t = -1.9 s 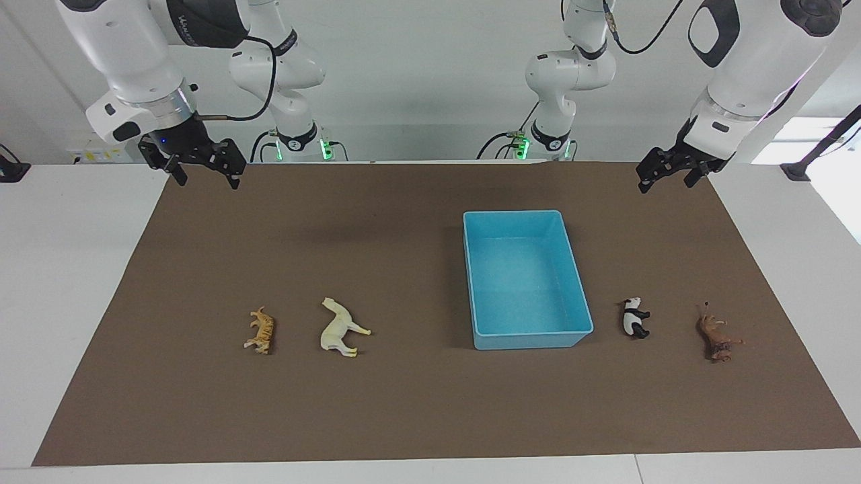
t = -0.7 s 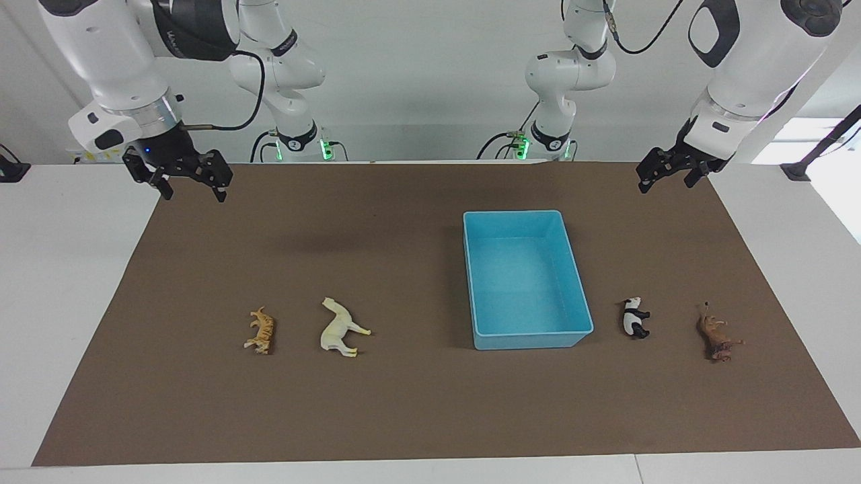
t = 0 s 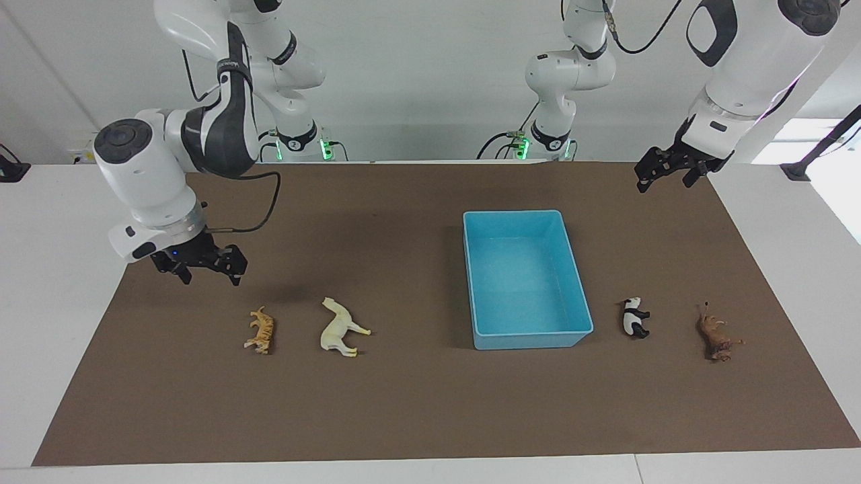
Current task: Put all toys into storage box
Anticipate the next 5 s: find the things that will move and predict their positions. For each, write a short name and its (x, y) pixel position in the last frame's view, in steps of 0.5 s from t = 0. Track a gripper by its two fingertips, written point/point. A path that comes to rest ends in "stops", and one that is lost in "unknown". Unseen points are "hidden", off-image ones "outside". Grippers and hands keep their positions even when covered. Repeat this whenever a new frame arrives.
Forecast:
orange toy tiger: (261, 331) (261, 331) (261, 331) (261, 331) (261, 331) (261, 332) (258, 337) (252, 324) (300, 270) (427, 236) (483, 260)
toy panda: (635, 317) (635, 317) (635, 317) (635, 317) (635, 317) (638, 319) (651, 308) (556, 277) (494, 285) (486, 285) (486, 285)
robot's left gripper: (643, 189)/(686, 183) (660, 210)/(701, 203) (670, 282)/(706, 274) (642, 310)/(676, 303) (621, 306)/(654, 300) (627, 307)/(640, 305) (640, 293)/(654, 290) (544, 261)/(559, 257) (575, 258)/(611, 245) (713, 284)/(753, 273) (734, 329)/(774, 318)
robot's right gripper: (190, 282)/(235, 283) (228, 310)/(270, 310) (237, 325)/(277, 324) (246, 329)/(284, 330) (244, 331)/(281, 333) (250, 335)/(278, 337) (257, 339)/(271, 340) (250, 324)/(265, 325) (289, 269)/(307, 270) (443, 226)/(458, 227) (503, 261)/(517, 262)

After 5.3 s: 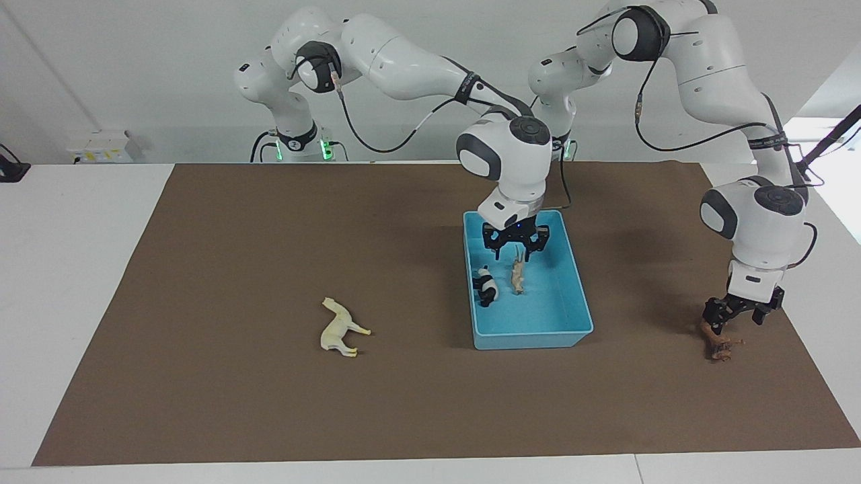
orange toy tiger: (518, 274) (538, 276) (538, 276) (538, 276) (538, 276) (540, 274) stops
cream toy llama: (340, 328) (340, 328) (340, 328) (340, 328) (339, 329) (342, 330) (347, 330) (401, 298) (484, 265) (508, 272) (511, 276)
brown toy lion: (716, 336) (716, 336) (720, 339) (714, 333) (644, 296) (574, 276) (521, 275) (502, 274) stops
robot's left gripper: (721, 331)/(759, 321) (704, 329)/(740, 320) (705, 331)/(727, 325) (699, 334)/(720, 326) (633, 271)/(654, 260) (540, 266)/(559, 256) (523, 253)/(553, 237) (603, 218)/(640, 205) (627, 198)/(669, 190) (623, 181)/(664, 176) (621, 182)/(663, 178)
robot's right gripper: (499, 260)/(524, 261) (422, 257)/(466, 264) (327, 317)/(371, 326) (320, 341)/(359, 351) (317, 342)/(355, 352) (319, 337)/(355, 346) (330, 341)/(348, 345) (371, 304)/(391, 309) (490, 262)/(510, 263) (477, 254)/(517, 261) (322, 250)/(375, 249)

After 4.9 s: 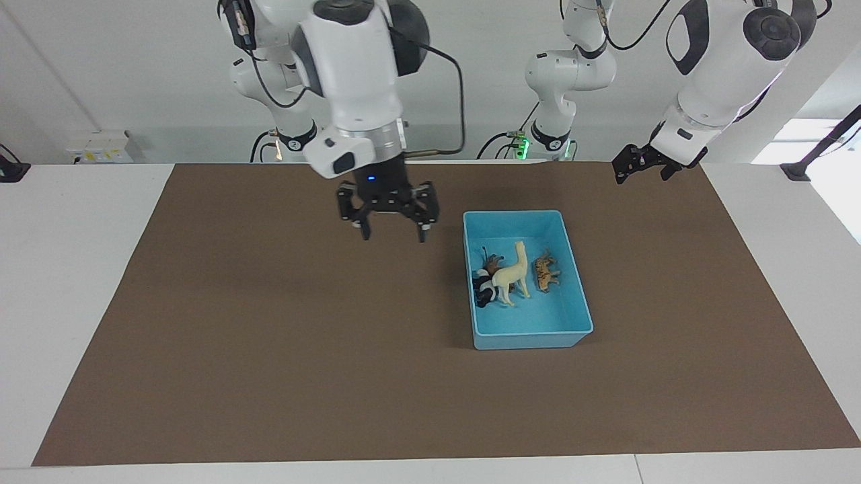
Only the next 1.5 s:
robot's right gripper: (362, 239)/(413, 241) (203, 286)/(258, 282) (171, 219)/(222, 219) (160, 191)/(211, 194)

